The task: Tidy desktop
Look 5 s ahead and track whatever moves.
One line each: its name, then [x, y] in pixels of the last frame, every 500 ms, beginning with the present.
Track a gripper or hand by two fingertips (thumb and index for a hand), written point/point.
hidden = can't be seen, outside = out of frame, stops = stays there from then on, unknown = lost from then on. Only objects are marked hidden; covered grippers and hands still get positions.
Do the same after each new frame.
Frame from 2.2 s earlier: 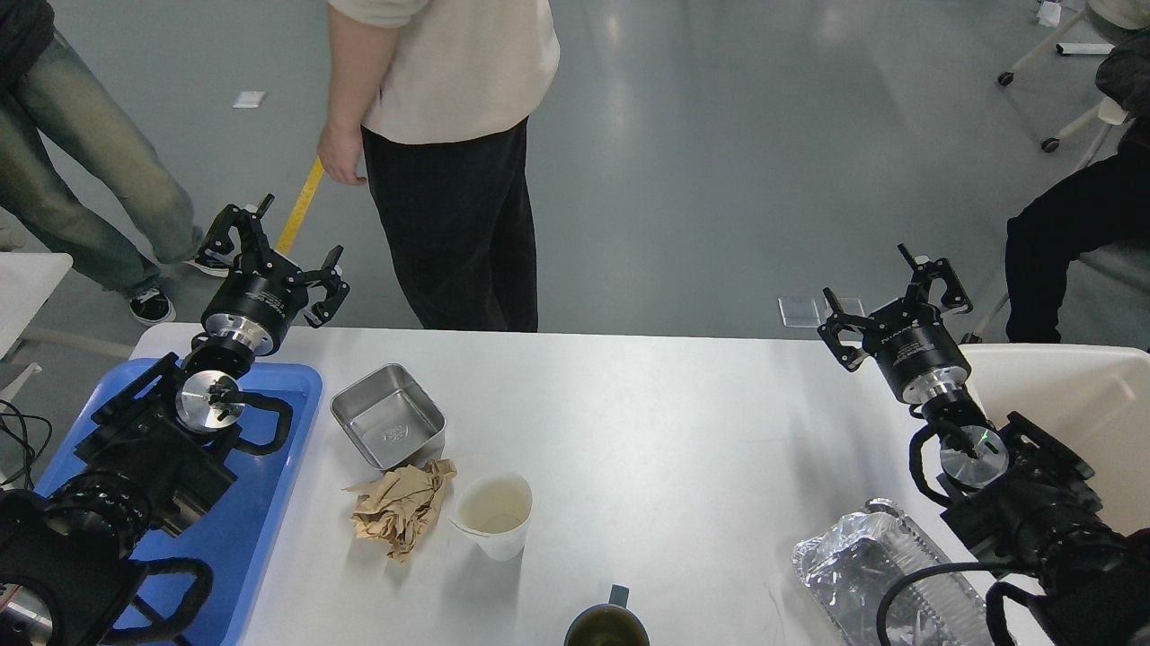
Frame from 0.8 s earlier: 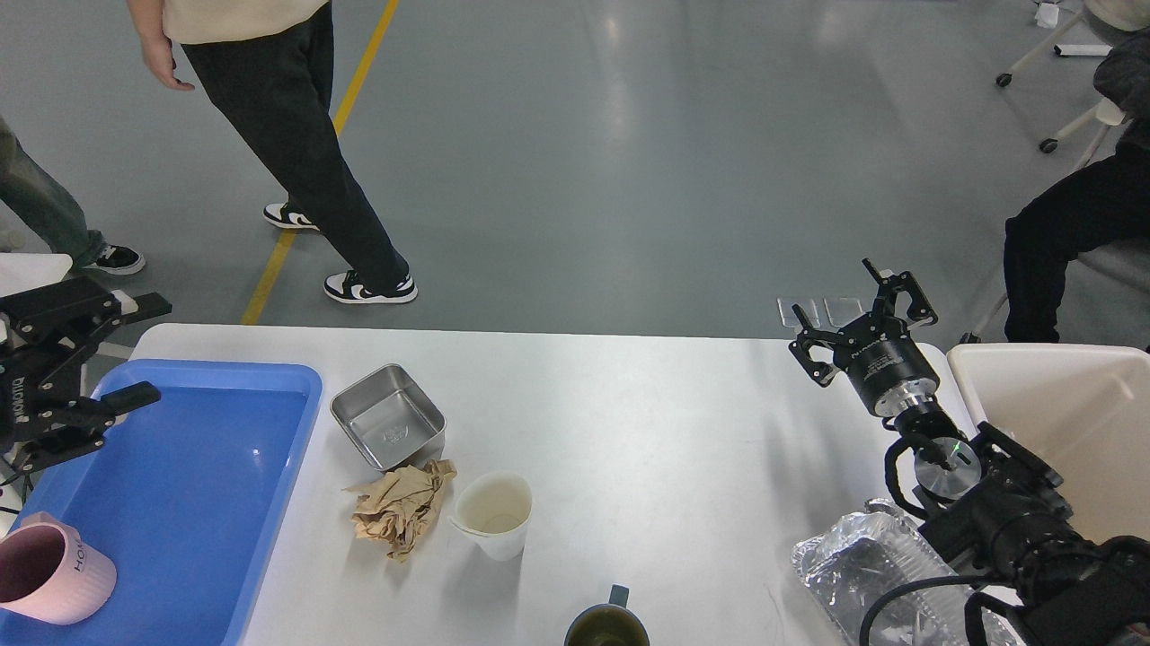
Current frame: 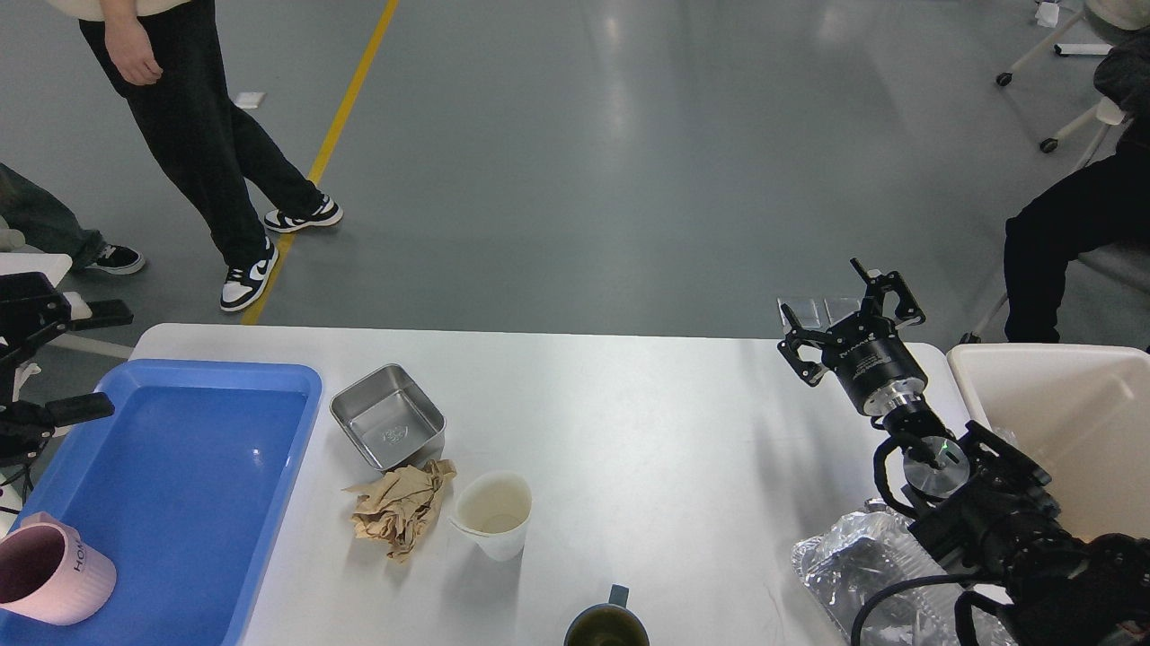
teal mug: [607, 637] [607, 637] [607, 637] [607, 637] [607, 637] [607, 637] [627, 585] [664, 485] [686, 402] [261, 279] [33, 303]
human hand on the left: [158, 68]/[149, 84] [103, 57]/[94, 74] [133, 33]/[125, 53] [158, 21]/[149, 40] [151, 18]/[152, 39] [133, 17]/[145, 39] [140, 11]/[152, 29] [140, 0]/[147, 9] [138, 0]/[147, 11] [65, 27]/[79, 48] [38, 33]/[48, 56]
robot's left gripper: [138, 315]/[118, 399] [247, 359]/[205, 429] [513, 524]/[440, 529] [568, 592]/[495, 573] [583, 615]/[521, 592] [582, 626]/[550, 612] [577, 633]/[577, 633] [621, 508]/[621, 508] [652, 375]/[652, 375] [149, 200]/[148, 200] outside
robot's right gripper: [846, 257]/[784, 299] [844, 254]/[782, 296] [835, 254]/[774, 297] [836, 257]/[775, 300] [839, 258]/[779, 301] [834, 262]/[775, 307] [831, 263]/[773, 308] [833, 262]/[776, 308] [828, 259]/[772, 306] [818, 260]/[764, 308] [779, 266]/[727, 316]

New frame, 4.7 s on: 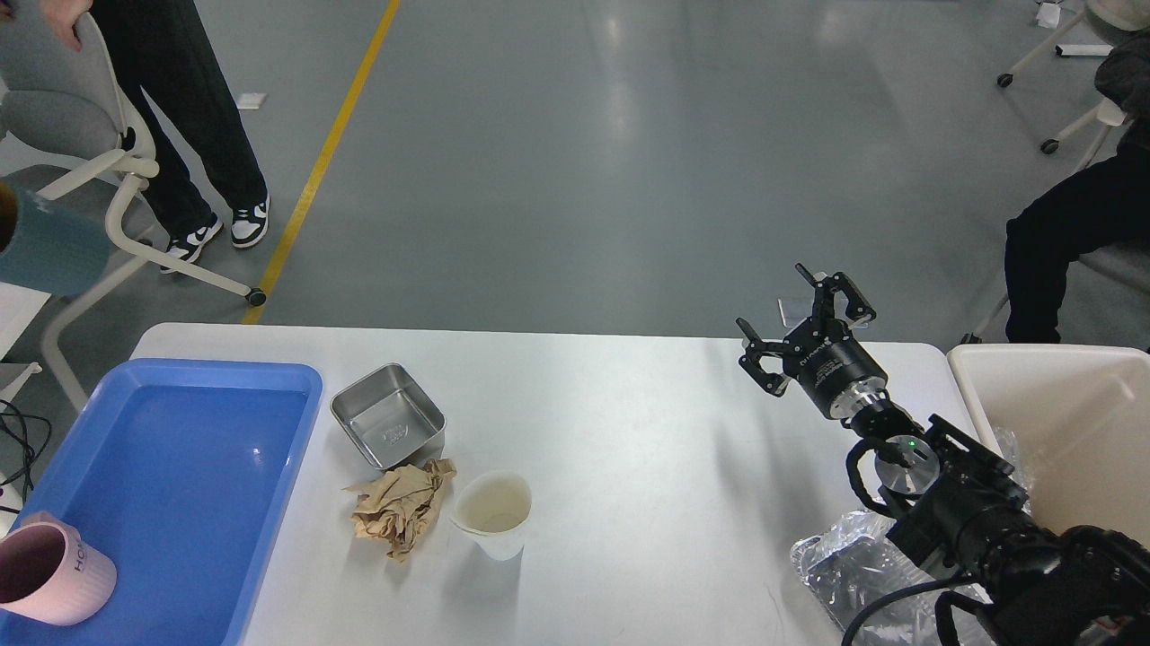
teal mug: [43, 242] [25, 348] [49, 340] [52, 308] [54, 293] [102, 374] [140, 504] [145, 585] [143, 603] [147, 599] [153, 595]
human hand on the left: [65, 27]/[79, 48] [18, 37]/[26, 62] [13, 23]/[10, 43] stops
robot's left gripper: outside outside [28, 375]/[28, 376] [29, 339]/[29, 340] [38, 314]/[37, 314] [70, 380]/[69, 381] [115, 500]/[113, 501] [112, 612]/[107, 612] [111, 611]/[106, 612] [124, 597]/[111, 599] [162, 569]/[84, 583]

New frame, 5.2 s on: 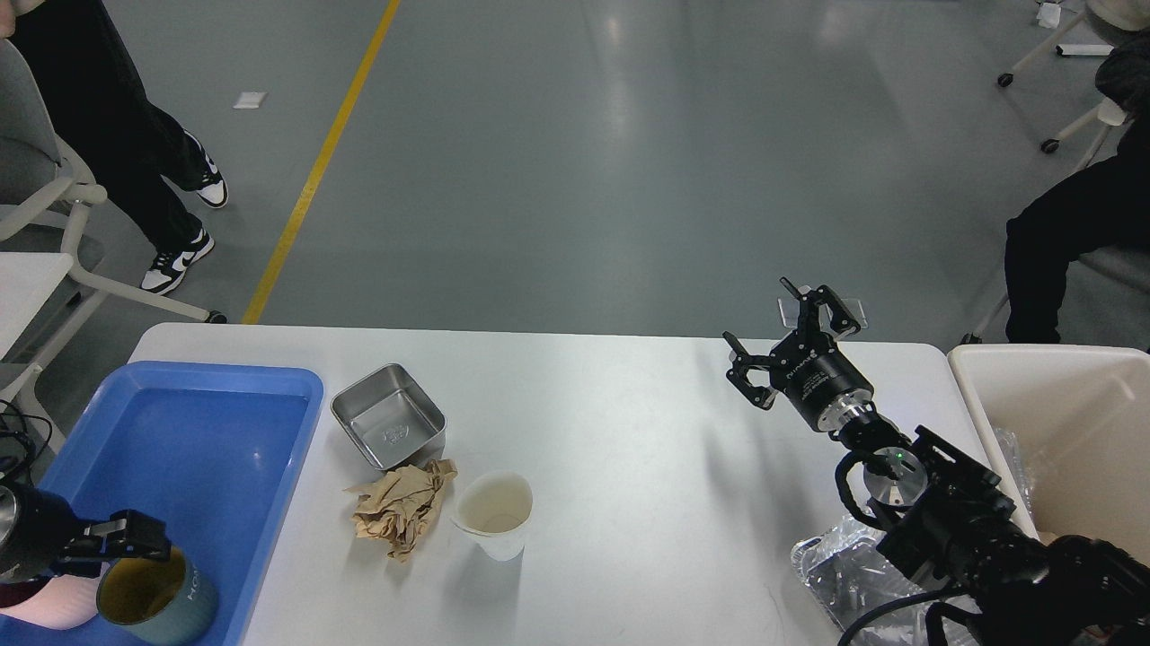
human hand on the left: [13, 20]/[7, 38] [11, 20]/[5, 38] [16, 20]/[8, 39] [22, 20]/[12, 41] [136, 41]/[126, 64] [143, 27]/[134, 49] [177, 28]/[167, 52] [210, 23]/[200, 43] [213, 12]/[204, 31] [217, 11]/[208, 29] [217, 20]/[208, 39]
robot's left gripper: [170, 533]/[92, 552] [70, 284]/outside [73, 189]/outside [147, 279]/[75, 308] [172, 255]/[121, 304] [128, 360]/[63, 391] [71, 427]/[4, 462] [74, 390]/[7, 425] [279, 379]/[225, 414] [313, 380]/[265, 417] [368, 393]/[327, 423]

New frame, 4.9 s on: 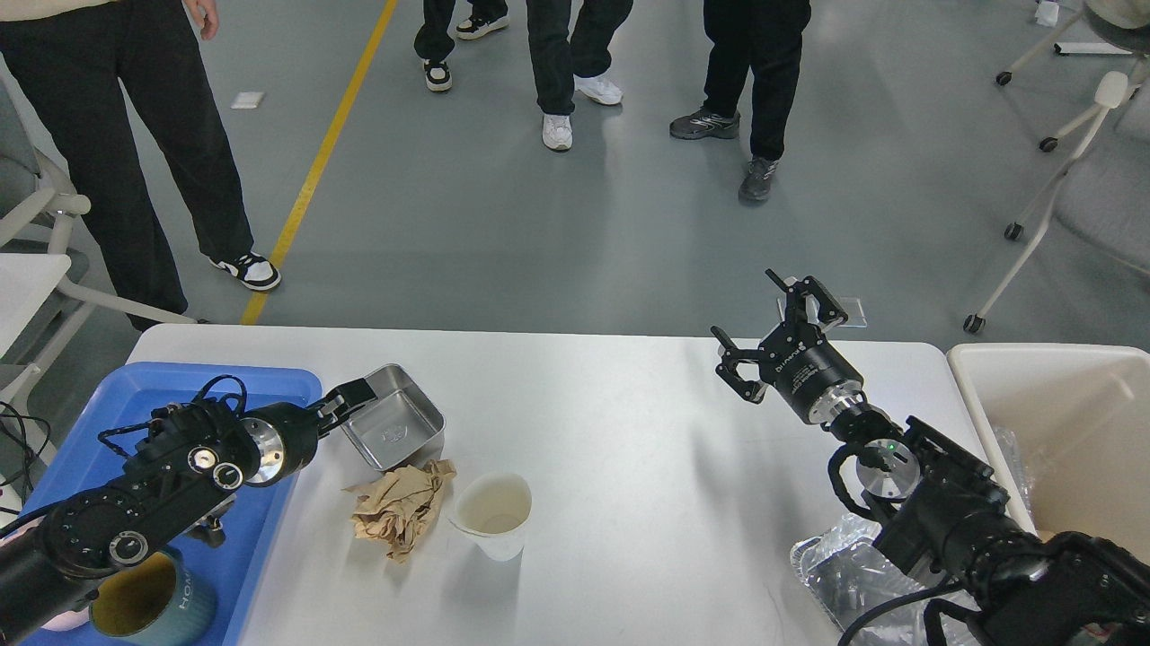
small steel container: [388, 418] [390, 418] [395, 416] [399, 415] [402, 416] [413, 419] [401, 388] [309, 224] [168, 223] [69, 314] [134, 383]
robot's left gripper: [364, 391]/[323, 422] [377, 409]/[338, 433] [395, 428]/[369, 442] [386, 429]/[364, 441] [383, 433]/[368, 440] [384, 445]/[384, 445] [370, 413]/[370, 413] [265, 218]/[265, 218] [126, 234]/[126, 234] [45, 364]/[45, 364] [101, 410]/[101, 410]

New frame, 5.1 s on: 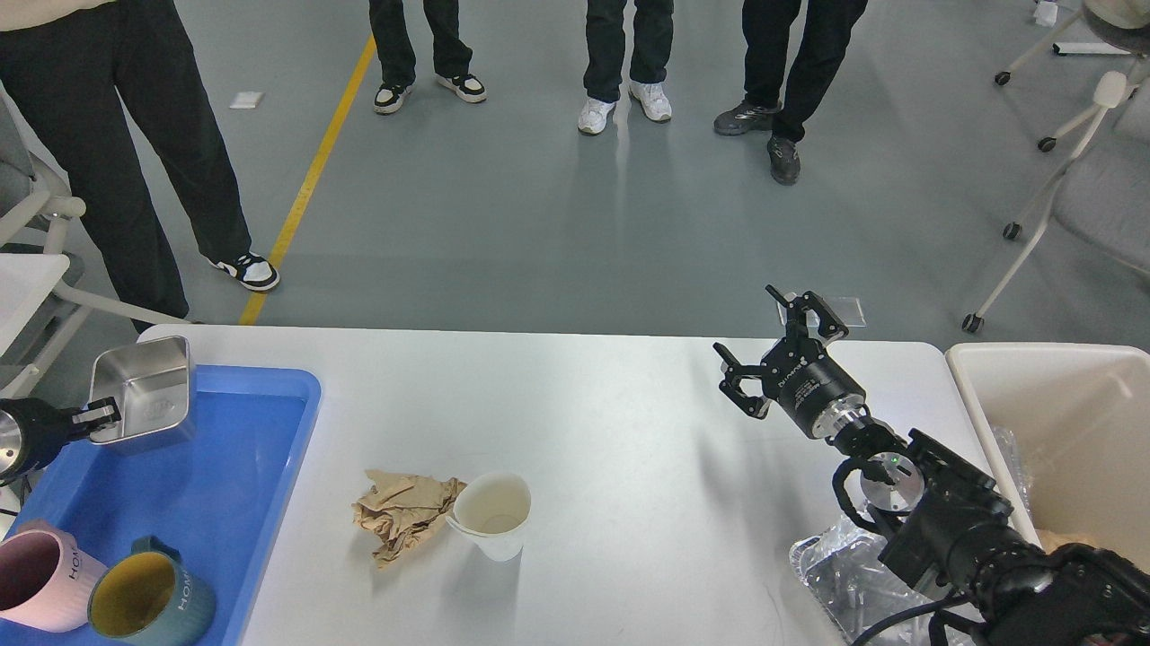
small steel container: [142, 391] [162, 430] [176, 438] stops
robot's left gripper: [101, 413]/[101, 413] [128, 441]/[110, 447] [150, 425]/[92, 449] [98, 347]/[50, 395] [109, 164]/[101, 229] [387, 214]/[410, 278] [371, 235]/[413, 294] [367, 256]/[409, 312] [405, 269]/[449, 323] [404, 281]/[448, 334] [390, 297]/[433, 350]
robot's right gripper: [761, 283]/[714, 336] [762, 281]/[715, 334] [762, 277]/[715, 330] [757, 272]/[710, 325] [756, 267]/[709, 320] [773, 263]/[725, 317] [797, 261]/[748, 314] [822, 254]/[795, 318] [1136, 435]/outside outside [1036, 505]/[1124, 516]

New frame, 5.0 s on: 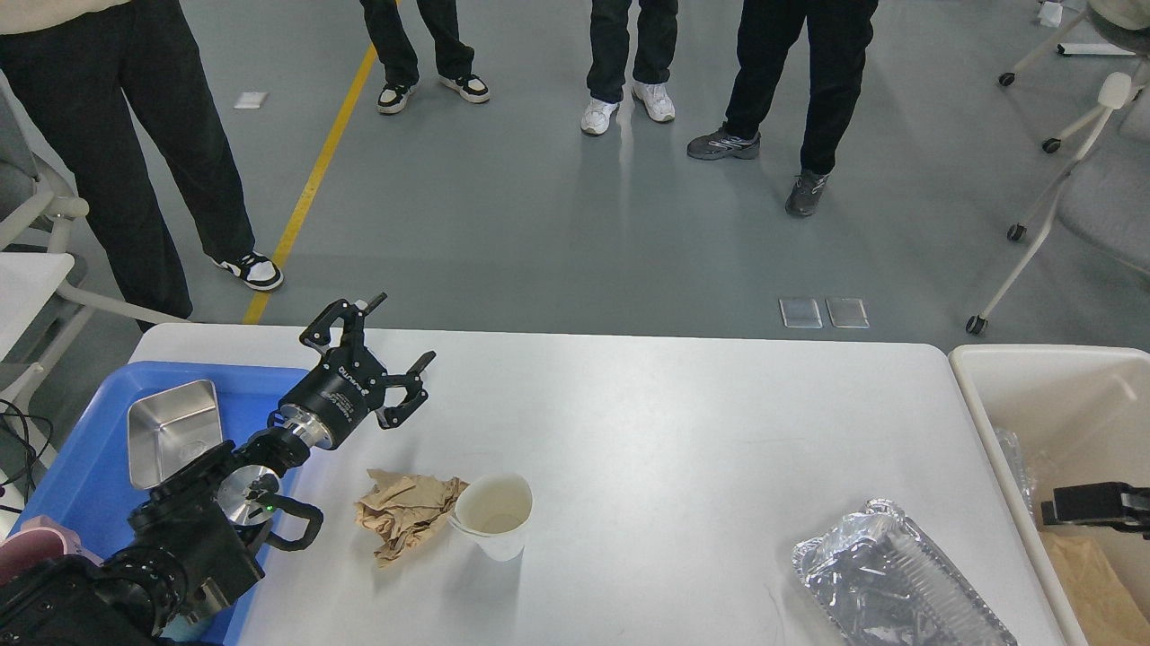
aluminium foil tray: [904, 594] [904, 594] [904, 594] [904, 594] [900, 601] [912, 573] [900, 472] [830, 385] [770, 378] [716, 345] [650, 346]
robot's left gripper: [388, 297]/[431, 350] [384, 305]/[427, 357] [378, 315]/[420, 367] [377, 322]/[419, 374] [374, 335]/[416, 387] [362, 334]/[404, 386] [364, 326]/[407, 378] [318, 311]/[362, 364] [315, 322]/[359, 374] [308, 326]/[351, 379] [304, 327]/[348, 379]
robot's right gripper: [1036, 509]/[1124, 520] [986, 604]/outside [946, 643]/outside outside outside [979, 613]/[979, 613] [1019, 478]/[1019, 478] [899, 382]/[899, 382] [830, 356]/[830, 356] [775, 336]/[775, 336] [714, 380]/[714, 380]

